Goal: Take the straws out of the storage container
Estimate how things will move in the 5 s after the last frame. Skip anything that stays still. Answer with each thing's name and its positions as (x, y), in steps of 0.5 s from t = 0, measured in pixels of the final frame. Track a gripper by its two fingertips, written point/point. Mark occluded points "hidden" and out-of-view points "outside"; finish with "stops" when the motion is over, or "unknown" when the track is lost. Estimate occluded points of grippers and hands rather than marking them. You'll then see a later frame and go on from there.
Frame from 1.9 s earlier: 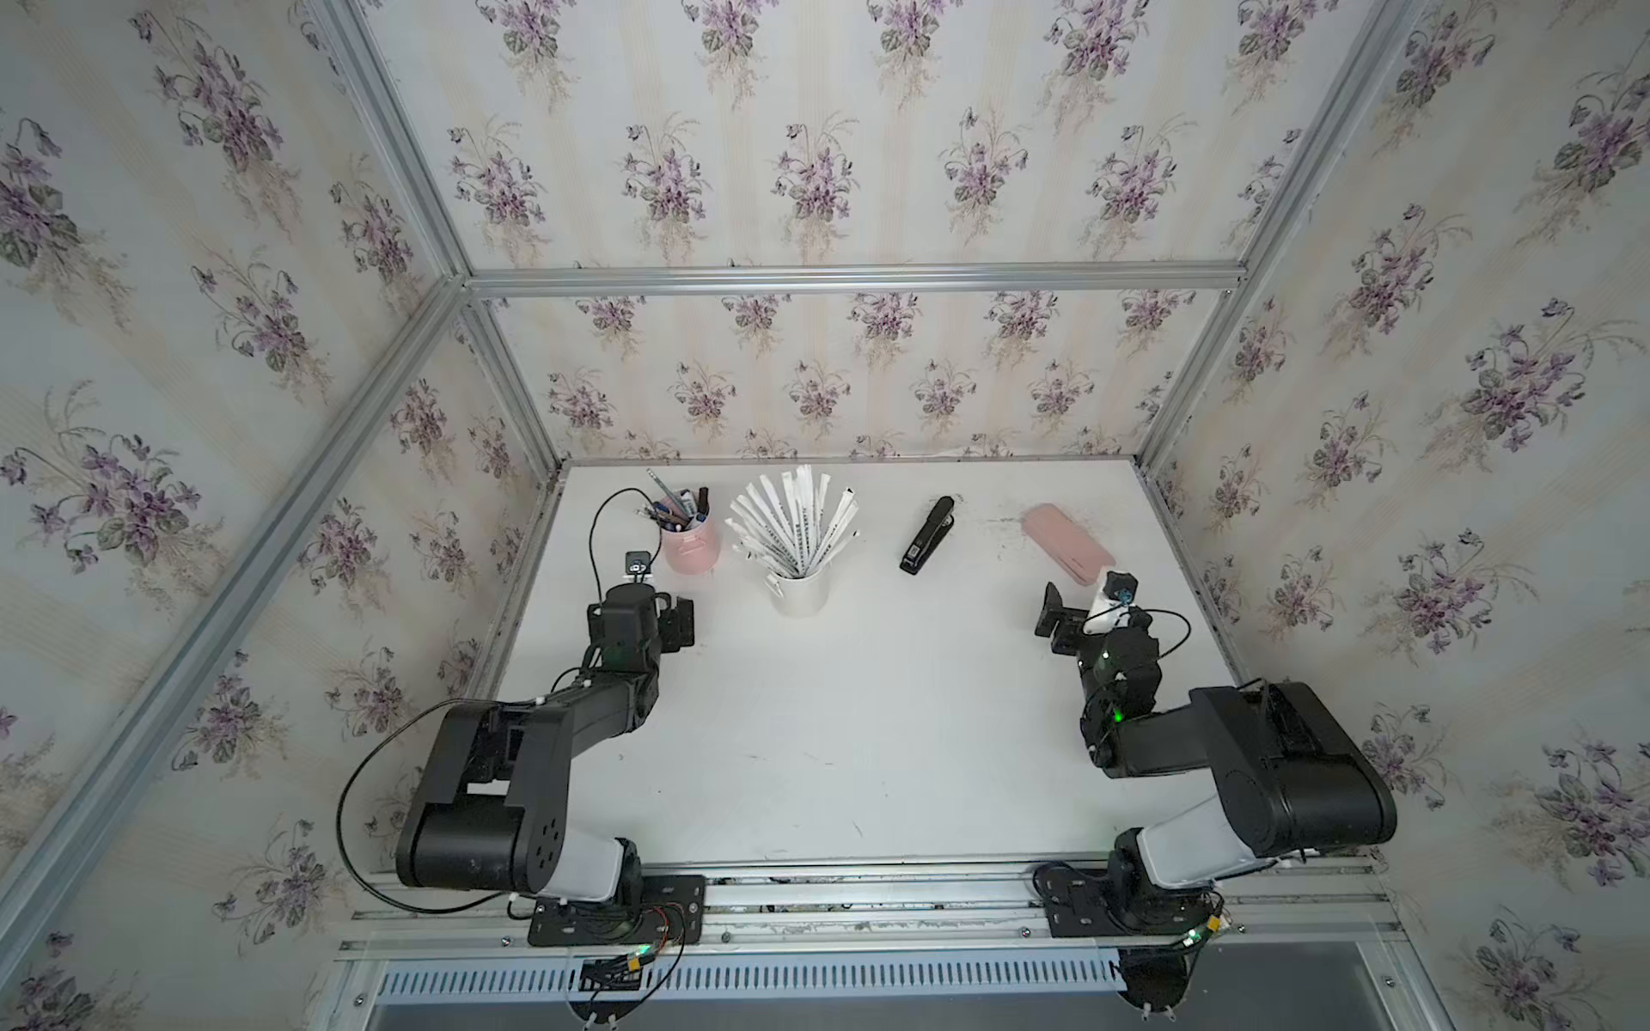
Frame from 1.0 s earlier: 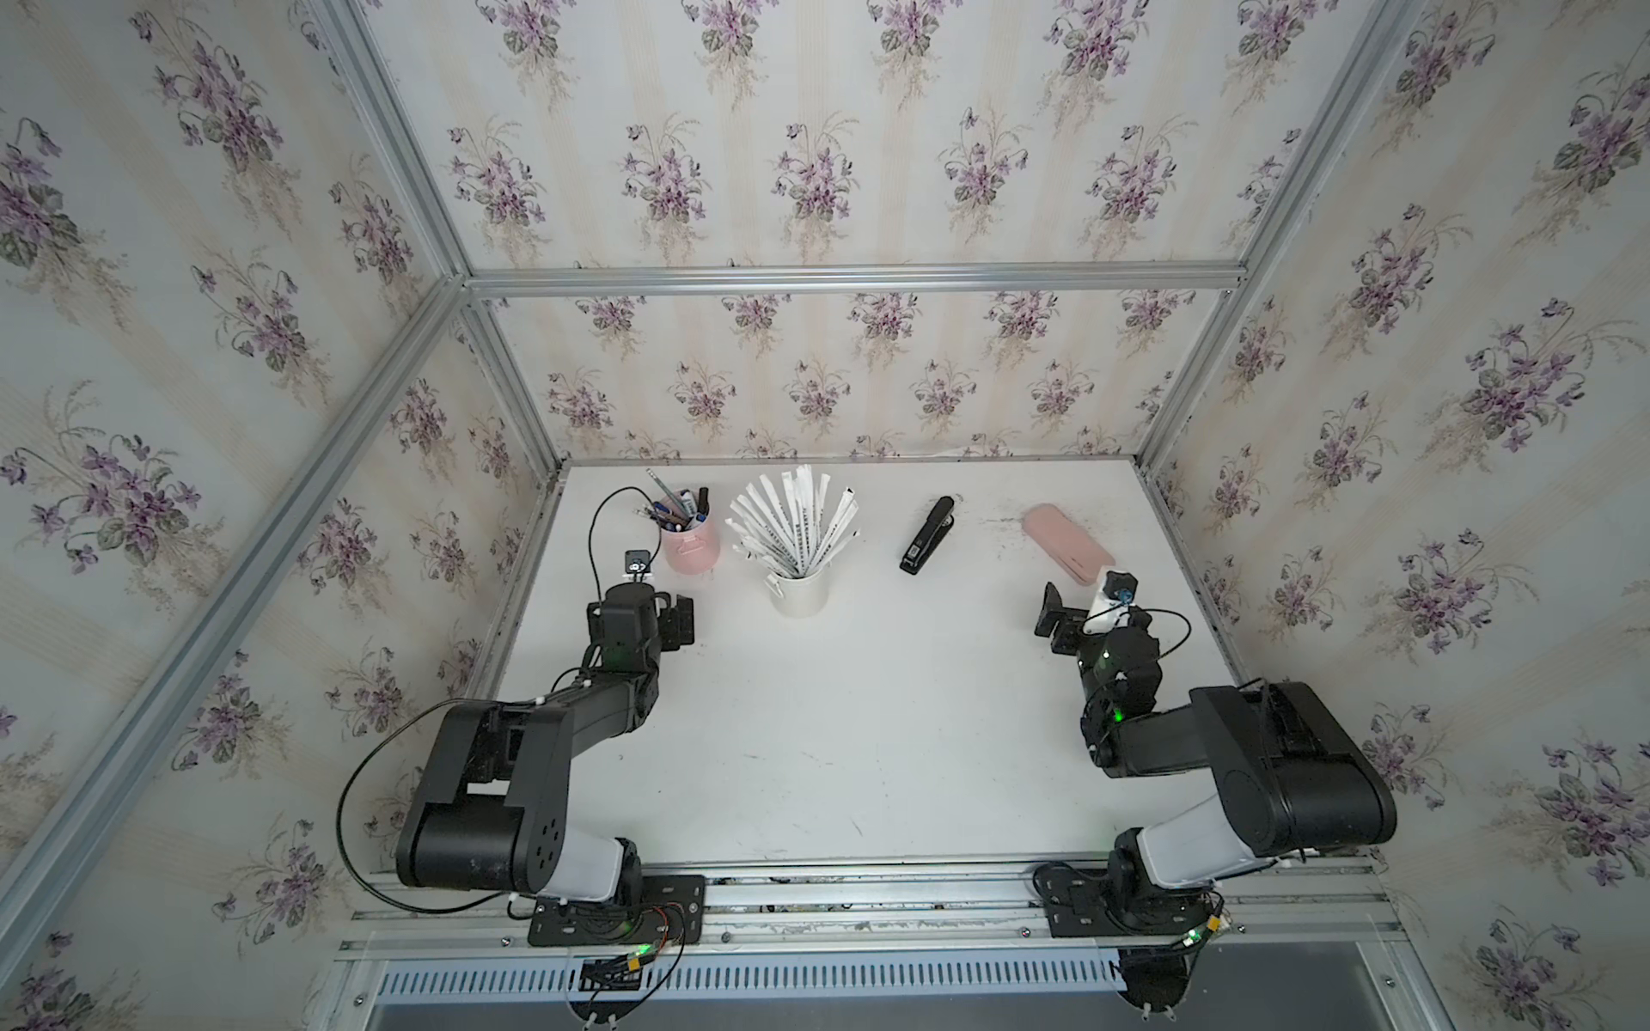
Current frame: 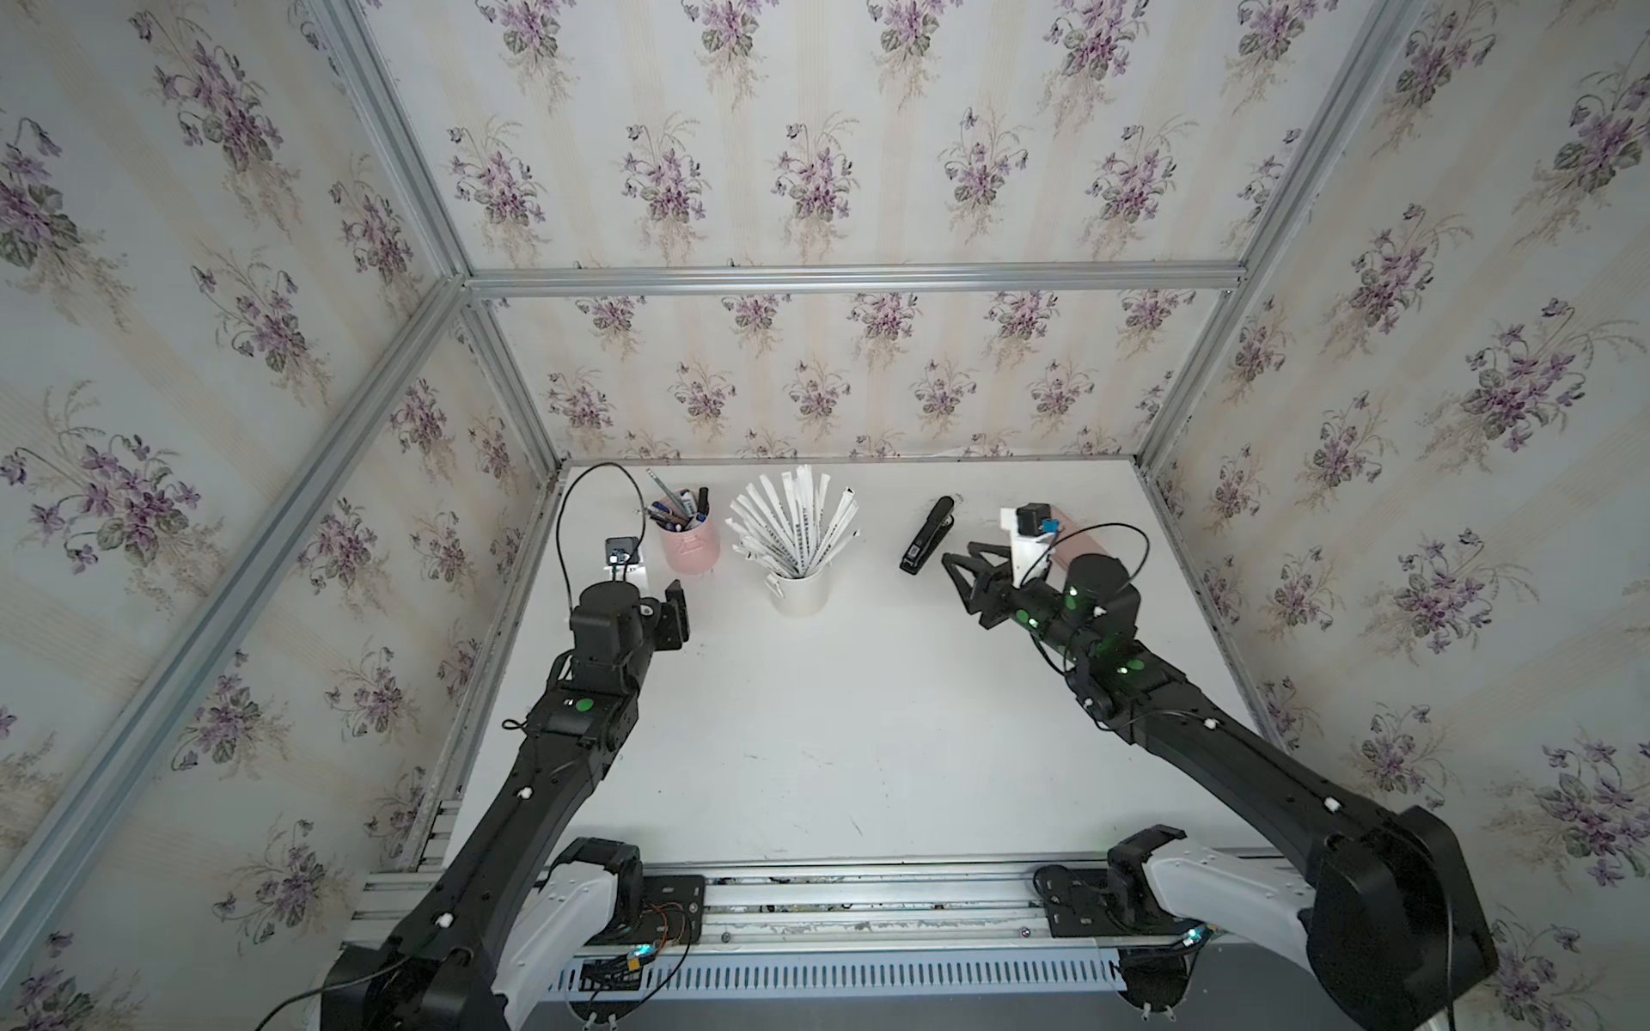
white paper-wrapped straw: (822, 557) (822, 557) (822, 557) (817, 549) (825, 528) (869, 539) (925, 681) (942, 711) stops
robot's left gripper: (632, 588)/(679, 585) (714, 562)/(747, 570) (718, 576)/(751, 585) (720, 578)/(752, 587) (716, 576)/(751, 585) (718, 572)/(753, 580) (728, 582)/(762, 591) stops
robot's right gripper: (942, 558)/(965, 548) (836, 566)/(851, 560) (821, 560)/(834, 556) (823, 551)/(824, 551) (826, 524)/(827, 524) (874, 505)/(875, 504) (924, 667)/(925, 667) (948, 682)/(949, 682) stops

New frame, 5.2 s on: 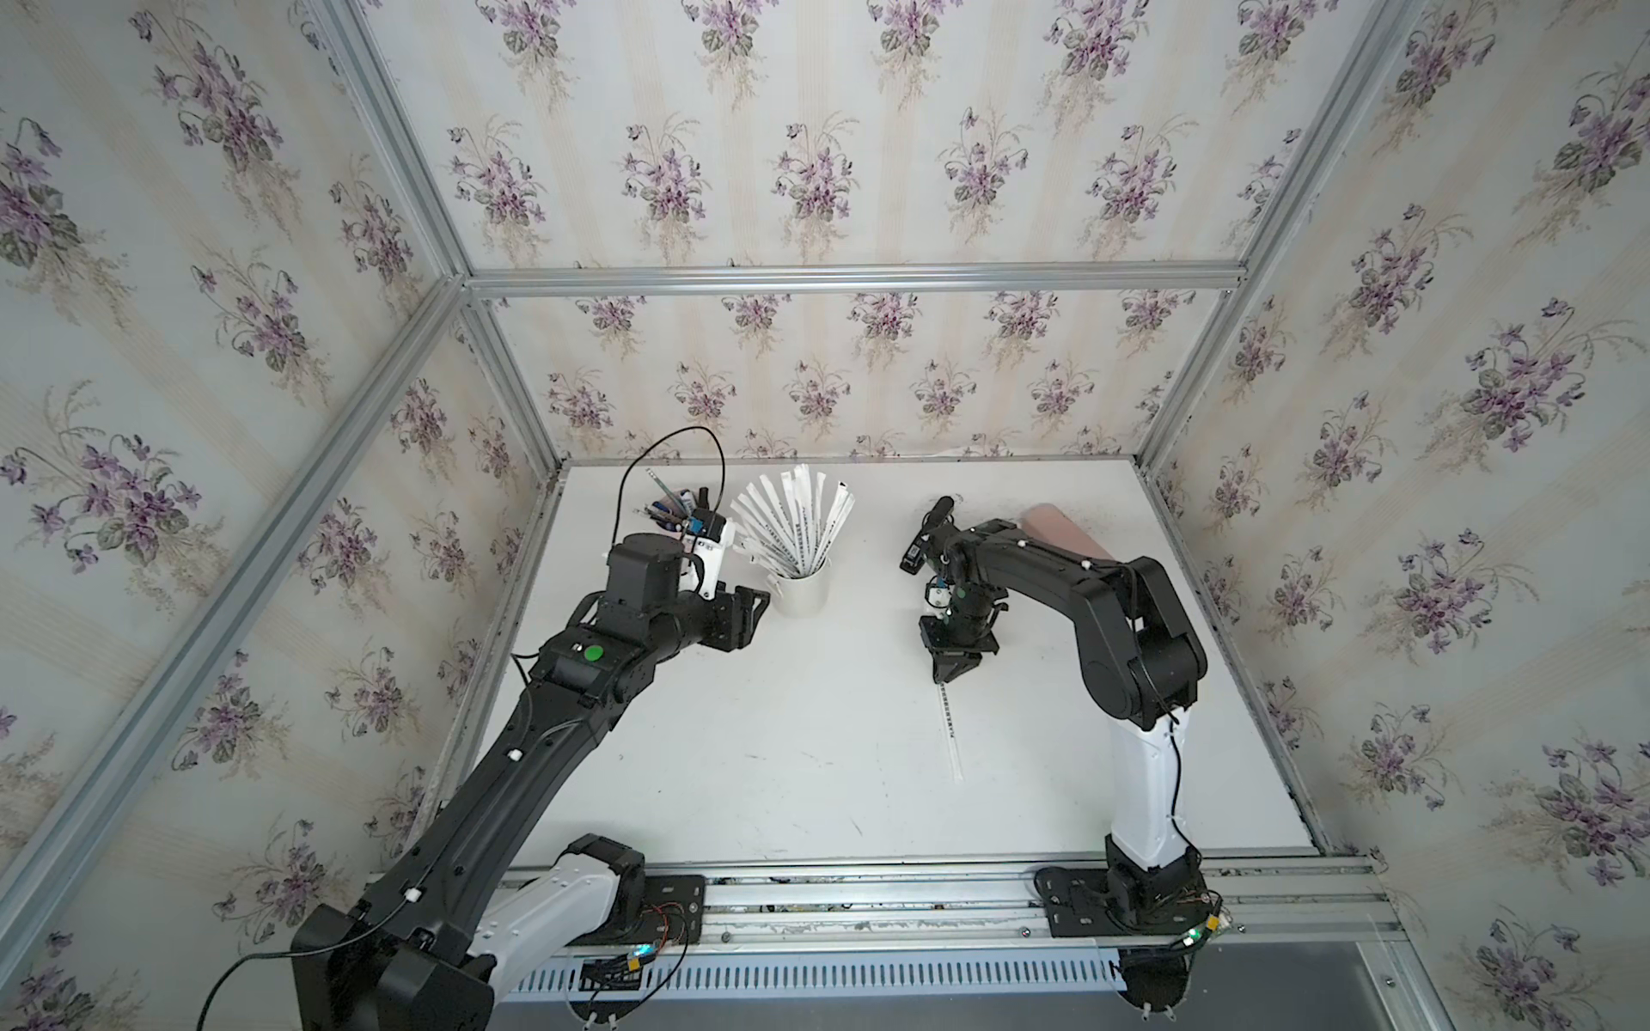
white paper-wrapped straw: (822, 541) (822, 541) hidden hidden hidden hidden hidden hidden hidden (823, 522) (826, 504)
robot's left gripper: (729, 589)/(768, 598) (728, 578)/(766, 589) (810, 528)/(841, 546) (818, 524)/(848, 542) (826, 522)/(845, 534) (834, 530)/(841, 535) (829, 531)/(844, 540) (827, 545)/(834, 549) (828, 535)/(828, 535) (823, 514)/(823, 514) (828, 490)/(828, 490)
robot's right gripper: (938, 681)/(947, 681) (927, 629)/(938, 629) (925, 587)/(932, 587) (930, 589)/(936, 588) (930, 586)/(937, 585) (929, 588)/(936, 587) (929, 588)/(936, 587) (927, 589)/(934, 589) (926, 589)/(933, 588) (926, 575)/(932, 574) (925, 566)/(931, 566)

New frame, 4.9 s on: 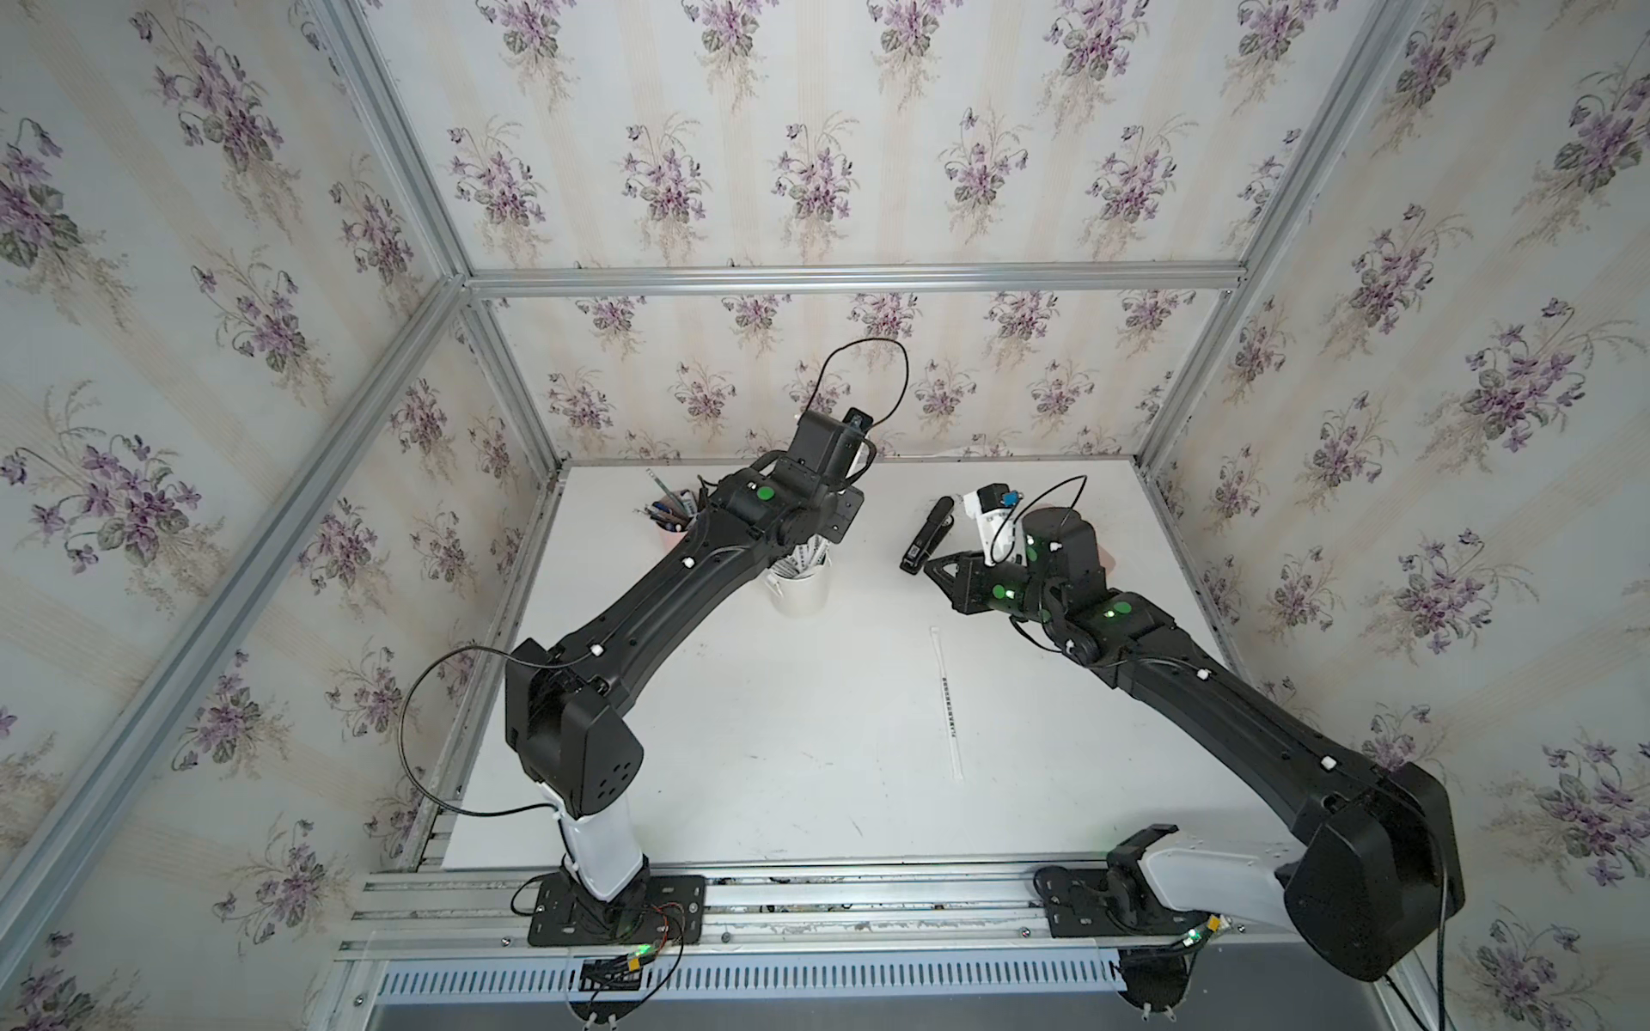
white paper-wrapped straw: (825, 508) (833, 500) (841, 578) (842, 696) stops
robot's left gripper: (827, 491)/(827, 491) (829, 468)/(829, 468) (854, 558)/(854, 558) (855, 652)/(856, 652) (842, 661)/(849, 661) (836, 654)/(845, 654) (845, 620)/(855, 620) (794, 555)/(823, 567) (725, 546)/(757, 556) stops
robot's right gripper: (925, 566)/(931, 566) (928, 565)/(935, 565) (934, 567)/(940, 567) (935, 587)/(941, 587) (932, 594)/(937, 594) (931, 595)/(936, 594) (918, 594)/(924, 593) (866, 624)/(874, 621) (821, 572)/(831, 568) (823, 571)/(834, 568) (828, 543)/(839, 541)

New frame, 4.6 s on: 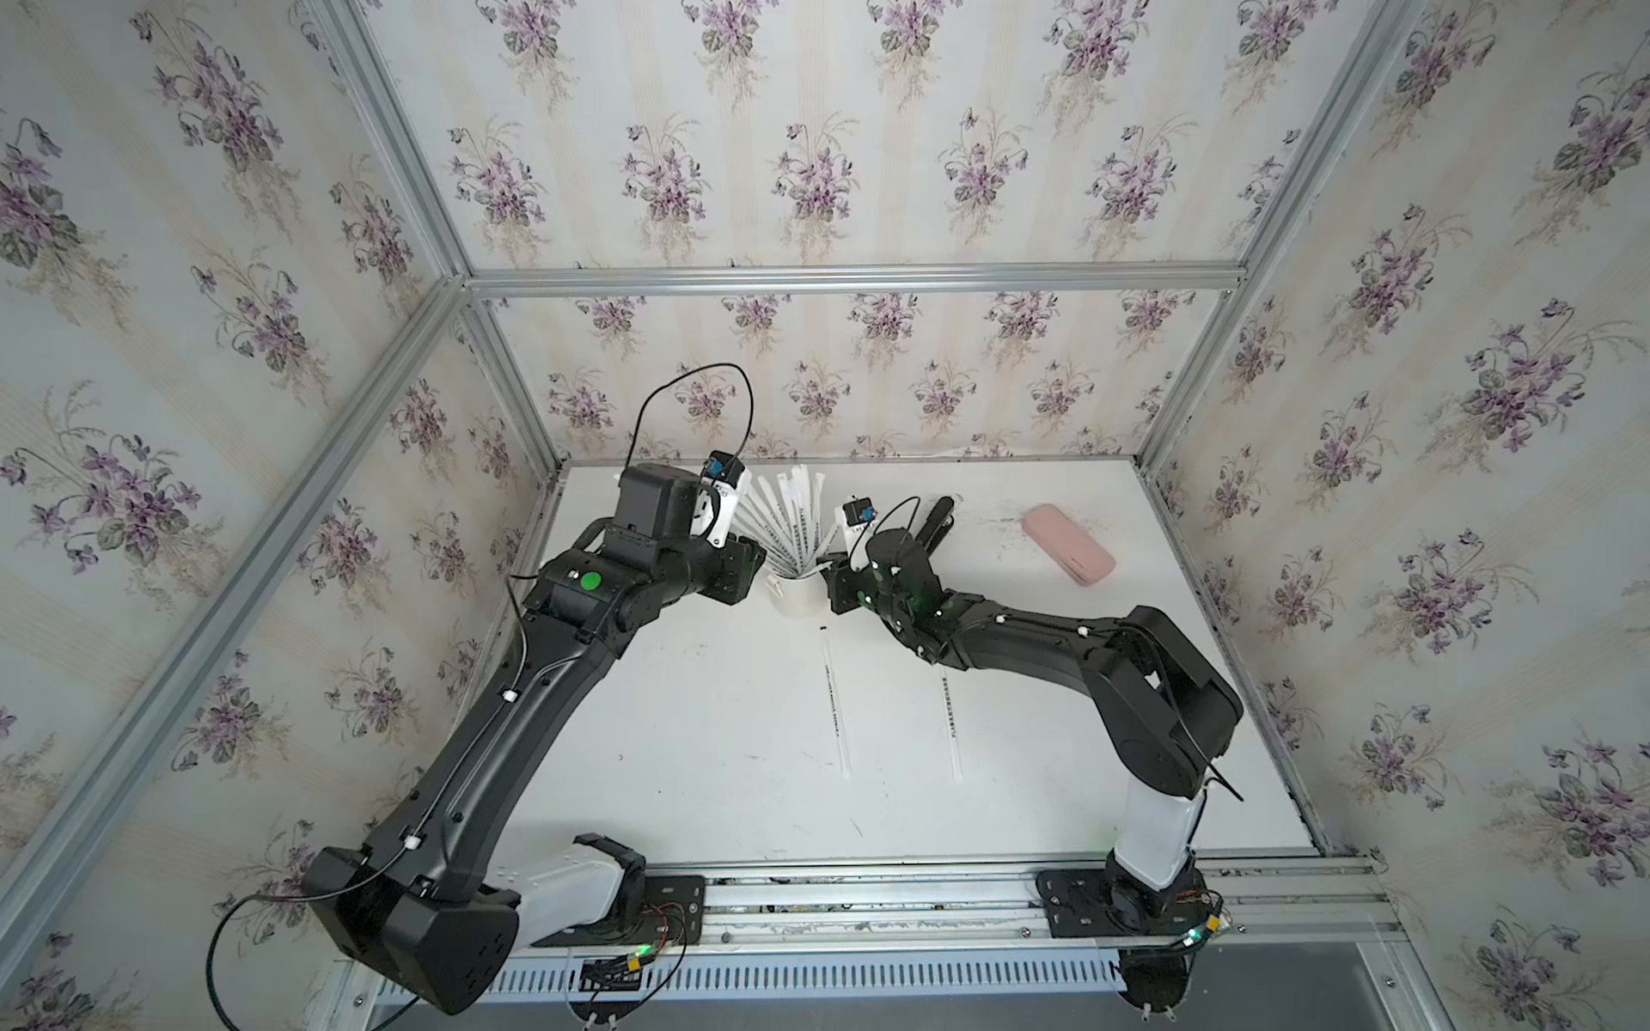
white paper-wrapped straw: (812, 534) (812, 534) (812, 534) (815, 535) (822, 536) (829, 533) (837, 522) (851, 478) (907, 525) (974, 658) (967, 704)
robot's right gripper: (819, 560)/(829, 556) (830, 542)/(840, 541) (825, 537)/(834, 536) (820, 535)/(827, 534) (820, 535)/(830, 534) (827, 538)/(830, 537) (837, 525)/(838, 525) (840, 474)/(842, 474) (911, 454)/(913, 454) (976, 653)/(978, 653) (958, 667)/(960, 667)

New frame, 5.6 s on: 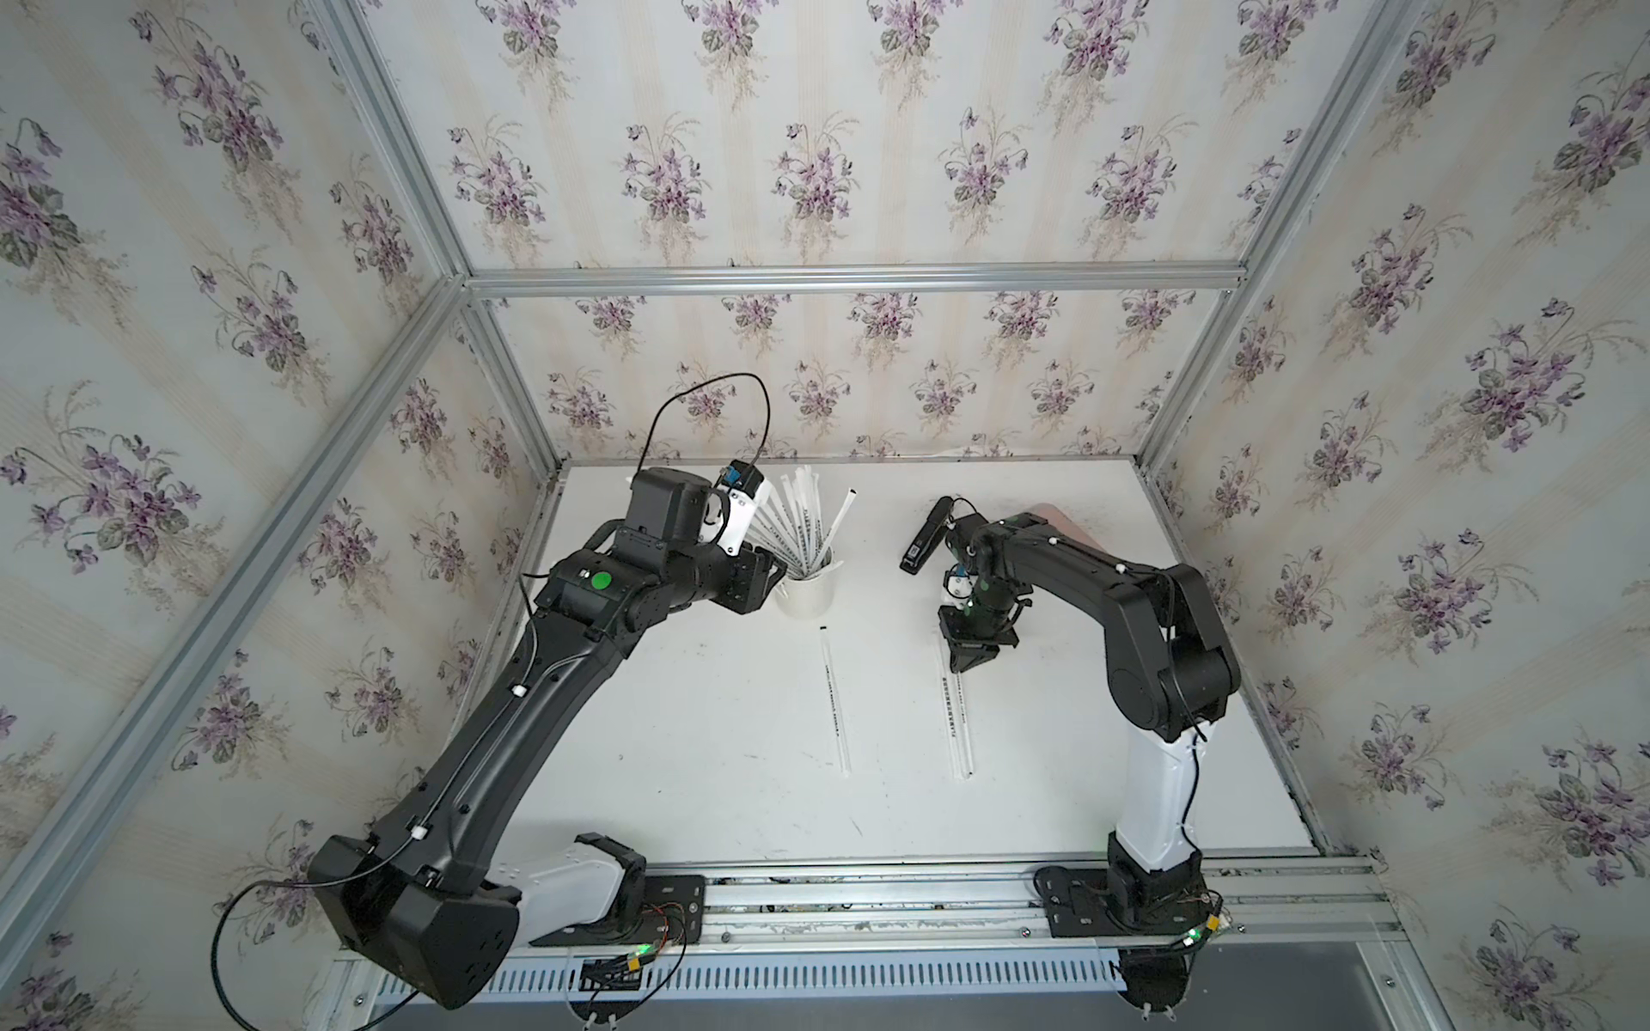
white paper-wrapped straw: (802, 531) (802, 531) (802, 531) (802, 531) (802, 531) (802, 530) (802, 526) hidden hidden (797, 536) (824, 681)
robot's left gripper: (754, 556)/(785, 569) (754, 556)/(784, 569) (801, 588)/(824, 613) (817, 583)/(836, 612) (804, 563)/(823, 588) (823, 556)/(829, 564) (817, 544)/(817, 544) (809, 526)/(809, 526) (801, 514)/(801, 514) (802, 524)/(802, 524) (838, 649)/(838, 649)
robot's right gripper: (954, 670)/(960, 670) (952, 664)/(961, 664) (904, 604)/(910, 603) (889, 583)/(894, 581) (896, 597)/(901, 595) (896, 597)/(900, 596) (899, 588)/(903, 586) (901, 581)/(906, 580) (908, 559)/(913, 558) (926, 563)/(931, 562) (921, 600)/(926, 599)

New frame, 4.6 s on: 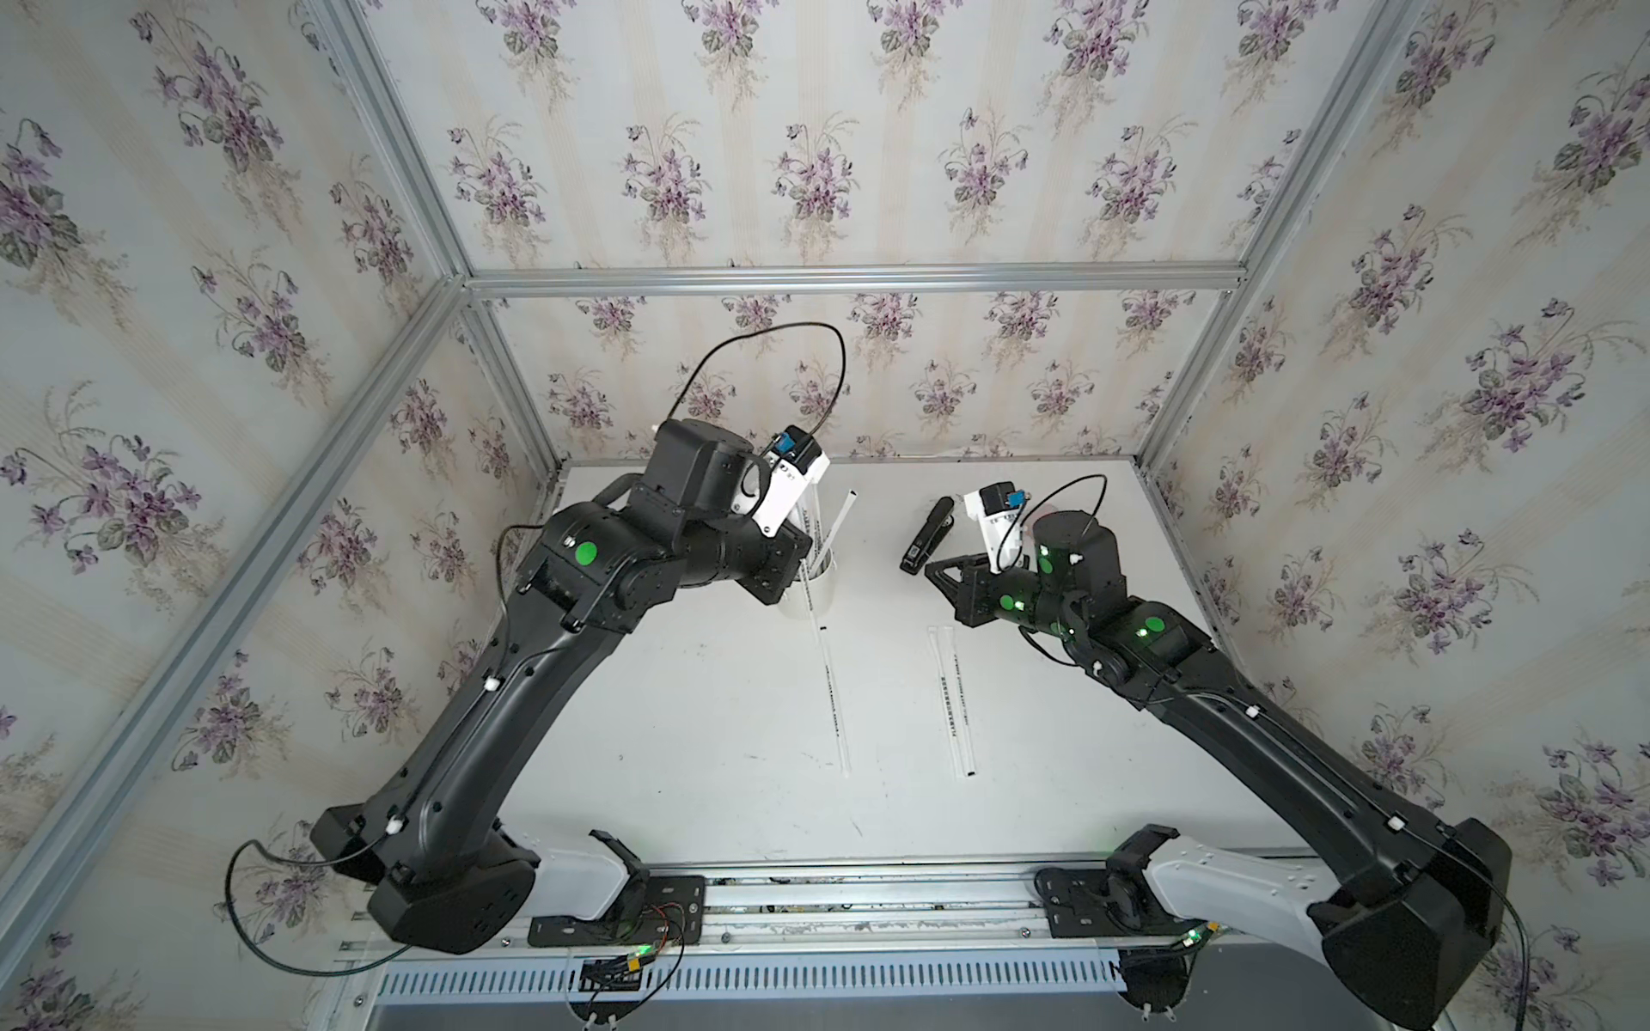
white paper-wrapped straw: (802, 559) (830, 711) (822, 696) (824, 701) stops
robot's left gripper: (809, 544)/(809, 544) (838, 654)/(838, 654) (824, 640)/(827, 639) (819, 638)/(827, 638) (815, 635)/(828, 635) (830, 572)/(842, 574) (779, 541)/(801, 556) (768, 529)/(794, 545) stops
robot's right gripper: (927, 569)/(931, 567) (921, 606)/(925, 605) (922, 613)/(925, 612) (919, 620)/(923, 619) (918, 620)/(922, 619) (906, 599)/(911, 598) (844, 541)/(855, 540) (824, 529)/(838, 530) (818, 526)/(830, 527) (827, 527)/(832, 527) (843, 512)/(844, 512)

